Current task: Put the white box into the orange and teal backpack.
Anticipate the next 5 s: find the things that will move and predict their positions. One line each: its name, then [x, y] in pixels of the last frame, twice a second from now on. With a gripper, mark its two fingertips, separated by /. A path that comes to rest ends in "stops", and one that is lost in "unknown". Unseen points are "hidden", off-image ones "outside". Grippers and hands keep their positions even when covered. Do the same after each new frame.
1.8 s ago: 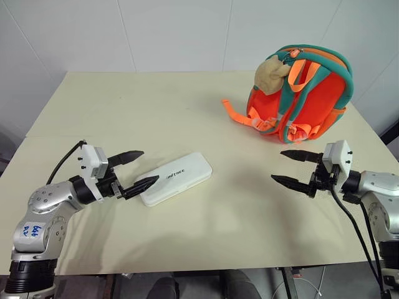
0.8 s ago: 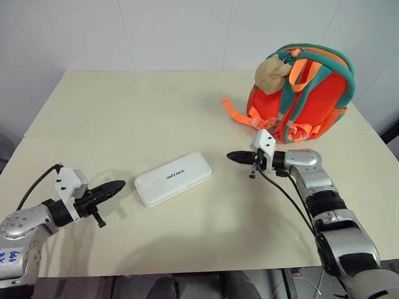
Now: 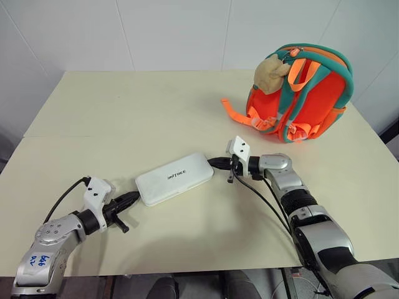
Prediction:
white box: [175, 179] [190, 185] [205, 191] [211, 193] [211, 193] [214, 193] [216, 193] [211, 191] [208, 192] [204, 194] [200, 197]
orange and teal backpack: [300, 94] [300, 94] [300, 94] [300, 94] [300, 94] [306, 95] [309, 95] stops
beige plush keychain: [271, 75] [271, 75] [271, 75] [271, 75] [271, 75] [276, 76] [279, 76] stops
left gripper: [138, 195]/[140, 193] [152, 195]/[153, 194] [165, 196]/[166, 194] [157, 189]/[162, 195] [153, 185]/[162, 194] [166, 187]/[176, 195] [178, 189]/[188, 197] [188, 189]/[199, 197] [193, 189]/[203, 194] [187, 192]/[195, 197] [181, 196]/[187, 200]
right gripper: [208, 161]/[207, 162] [226, 172]/[225, 173] [243, 184]/[243, 185] [258, 181]/[254, 188] [268, 178]/[260, 188] [262, 183]/[252, 191] [252, 188]/[242, 196] [247, 188]/[236, 197] [246, 191]/[236, 201] [256, 183]/[246, 194] [267, 175]/[257, 186]

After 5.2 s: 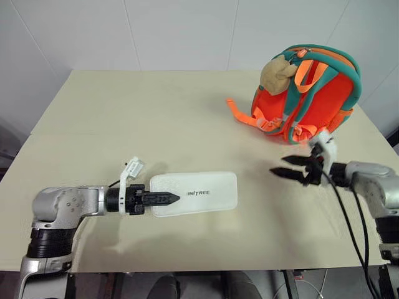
white box: [194, 194] [184, 195] [179, 193] [158, 181] [141, 168] [143, 159] [150, 122] [164, 110] [164, 115] [170, 124] [176, 133]
orange and teal backpack: [309, 95] [302, 93] [295, 92] [280, 104] [252, 144] [251, 152] [249, 156] [247, 156] stops
beige plush keychain: [279, 76] [272, 74] [259, 71] [238, 89] [218, 142] [217, 152] [216, 157] [214, 158] [212, 157] [214, 160] [216, 164]
left gripper: [175, 194]/[180, 198] [166, 197]/[171, 201] [162, 195]/[167, 199] [144, 184]/[148, 187] [128, 173]/[132, 177] [129, 165]/[133, 169] [131, 135]/[135, 140] [143, 122]/[147, 132] [145, 120]/[148, 137] [151, 125]/[153, 142] [158, 129]/[158, 148]
right gripper: [281, 158]/[269, 169] [299, 113]/[280, 122] [280, 101]/[266, 103] [259, 121]/[253, 121] [261, 172]/[257, 176] [257, 181]/[254, 185] [252, 185]/[249, 188] [248, 185]/[245, 188] stops

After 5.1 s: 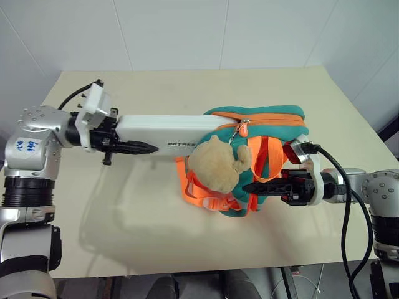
white box: [178, 135] [209, 138] [232, 140] hidden hidden hidden hidden hidden hidden hidden hidden
orange and teal backpack: [245, 157] [245, 156] [244, 155] [240, 157] [238, 157] [237, 157] [237, 157] [236, 156] [236, 155] [238, 153] [239, 150]
beige plush keychain: [216, 164] [216, 164] [213, 161] [210, 166] [215, 168] [206, 158] [191, 147] [159, 138] [167, 158] [169, 177] [170, 174]
left gripper: [159, 130]/[159, 149] [193, 134]/[190, 152] [219, 136]/[214, 156] [208, 130]/[203, 167] [201, 132]/[193, 173] [200, 136]/[195, 168] [191, 136]/[189, 161] [160, 130]/[161, 147] [170, 151]/[171, 164] [166, 169]/[166, 188] [160, 172]/[161, 203]
right gripper: [245, 184]/[242, 188] [243, 184]/[240, 188] [241, 185]/[238, 188] [238, 185]/[235, 189] [236, 184]/[233, 188] [236, 184]/[232, 188] [235, 184]/[232, 188] [235, 184]/[232, 188] [235, 184]/[232, 188] [244, 175]/[239, 182] [273, 168]/[266, 184]

